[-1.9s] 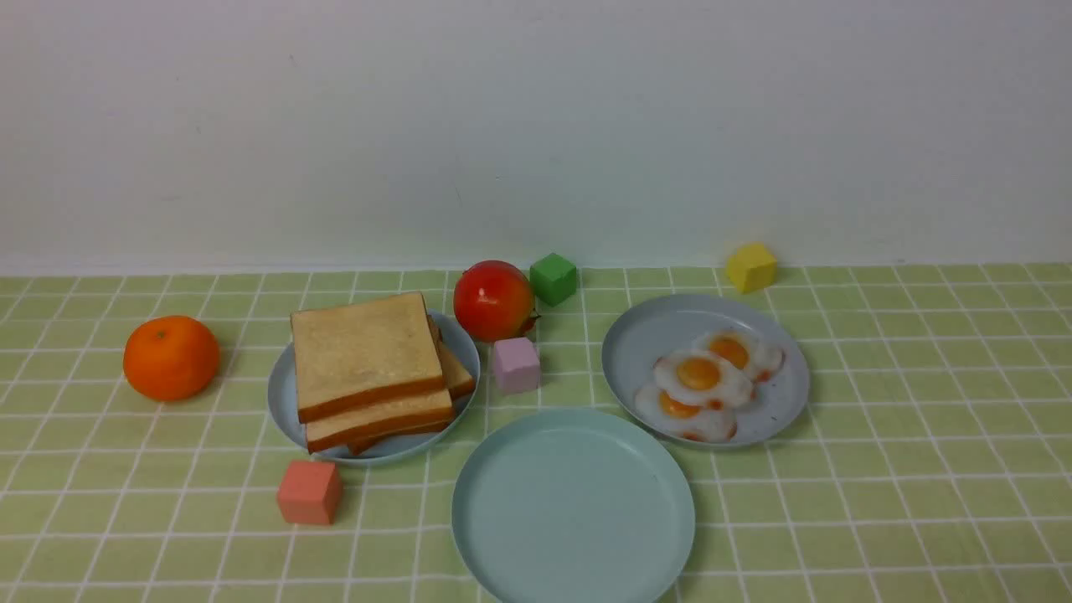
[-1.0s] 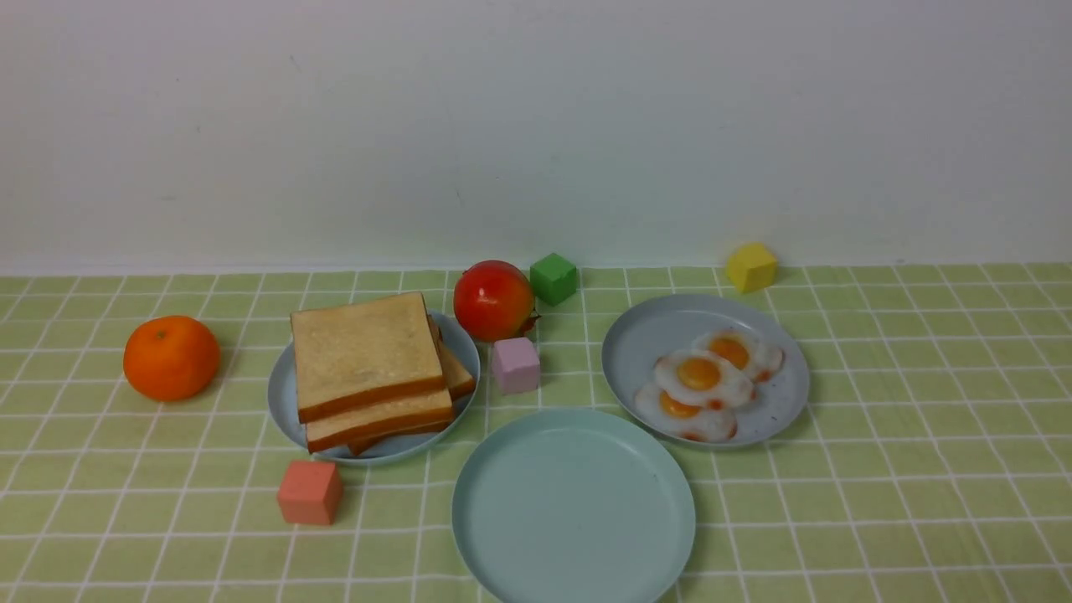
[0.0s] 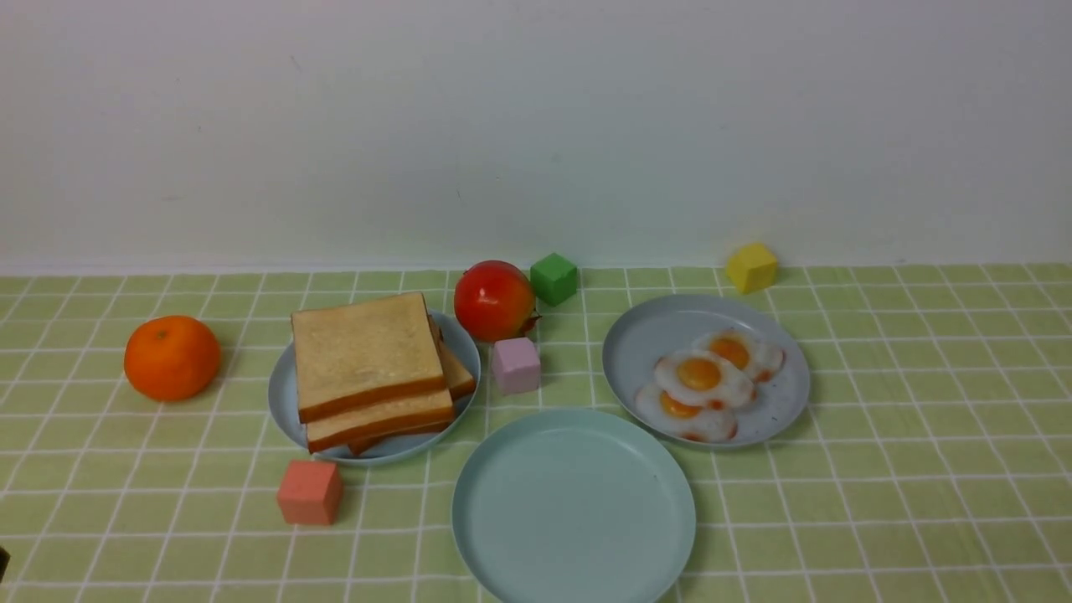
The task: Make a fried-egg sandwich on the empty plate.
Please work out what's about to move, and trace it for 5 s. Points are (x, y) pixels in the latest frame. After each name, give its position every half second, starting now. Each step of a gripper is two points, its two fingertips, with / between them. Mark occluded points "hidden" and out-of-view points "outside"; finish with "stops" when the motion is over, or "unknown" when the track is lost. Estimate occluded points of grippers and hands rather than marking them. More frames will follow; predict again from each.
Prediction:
toast slice: (367, 355) (367, 355) (367, 355) (367, 355) (367, 355) (367, 355) (368, 355) (427, 353) (493, 388) (550, 478) (573, 514)
robot's left gripper: outside outside outside (94, 335)/(128, 310) (260, 352)/(295, 338) (274, 359)/(307, 346) (301, 374)/(327, 363) (286, 303)/(293, 301) (485, 439)/(493, 436) (502, 508)/(530, 501) (479, 361)/(533, 363)
robot's right gripper: outside outside outside outside (1001, 418)/(1039, 423) (1003, 441)/(1042, 445) (999, 440)/(1037, 445) (999, 440)/(1037, 445) (999, 414)/(1037, 419) (1022, 357)/(1066, 364) (885, 335)/(927, 346)

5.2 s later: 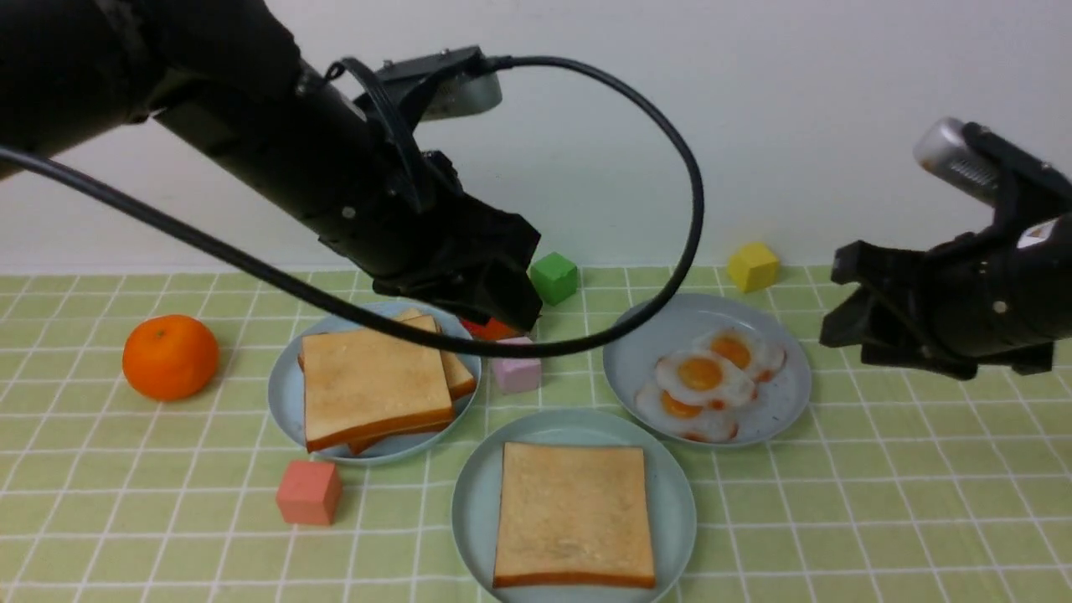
fried egg: (702, 379) (702, 379) (702, 379) (702, 379) (694, 369) (641, 384) (568, 453) (569, 499) stops
robot's left gripper: (493, 310)/(531, 315) (510, 312)/(513, 312) (511, 305)/(515, 305) (510, 304)/(516, 305) (494, 306)/(501, 307) (347, 391)/(357, 393) (330, 485)/(341, 487) (335, 497)/(346, 499) (391, 396)/(403, 396) (278, 392)/(296, 380) (303, 409)/(330, 394)
robot's right gripper: (824, 332)/(861, 348) (766, 345)/(795, 378) (746, 363)/(771, 396) (729, 374)/(749, 408) (730, 378)/(735, 386) (708, 300)/(712, 308) (578, 458)/(585, 461) (618, 479)/(677, 479) (710, 352)/(776, 317) (713, 394)/(713, 394) (701, 416)/(702, 415)

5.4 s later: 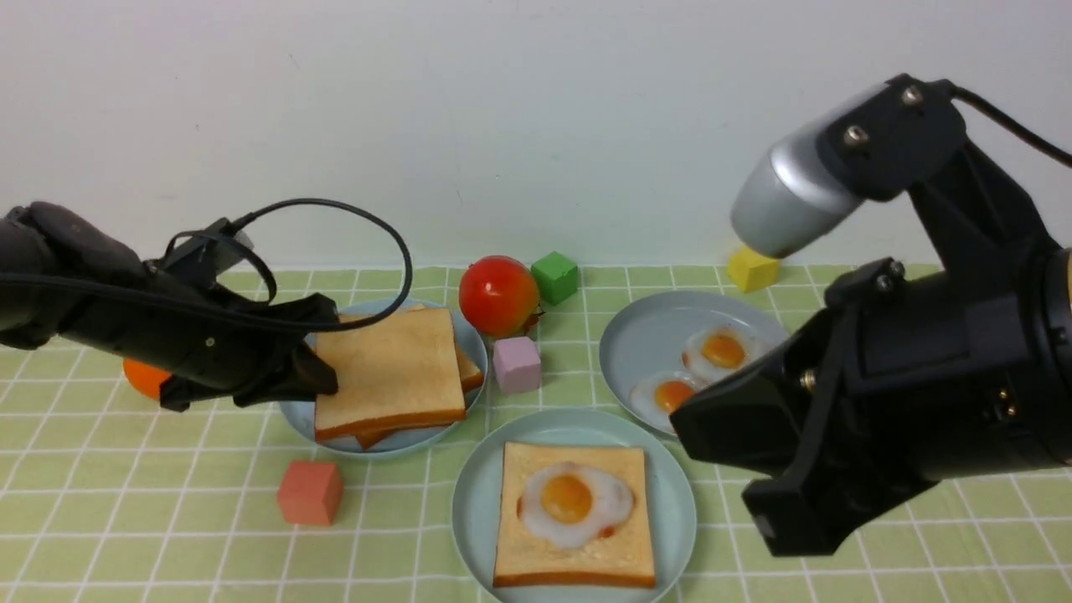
toast slice: (387, 373) (561, 466) (569, 506) (577, 504) stops
robot's left gripper: (325, 385)/(330, 382) (487, 477)/(492, 474) (498, 517)/(507, 514) (484, 519)/(523, 502) (353, 483)/(402, 467) outside outside outside outside outside outside
robot's right gripper: (691, 430)/(693, 428) (697, 429)/(700, 426) (688, 431)/(694, 423) (826, 493)/(837, 480) (991, 594)/(1003, 575) outside outside outside outside outside (1043, 576)/(1070, 561)

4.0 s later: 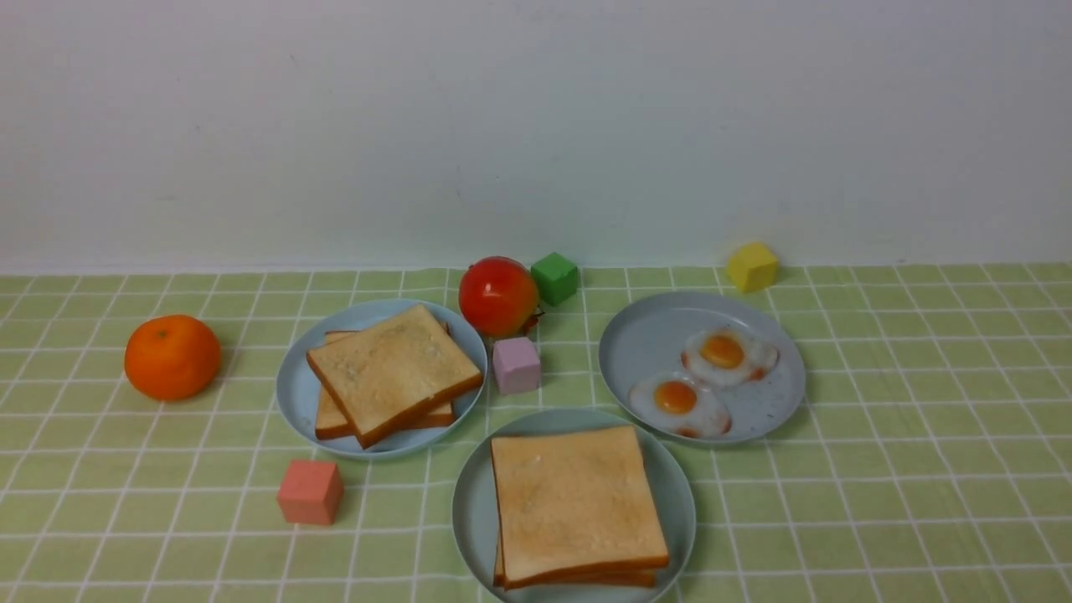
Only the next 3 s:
robot's right gripper: outside outside (1043, 576)/(1070, 561) outside outside stops

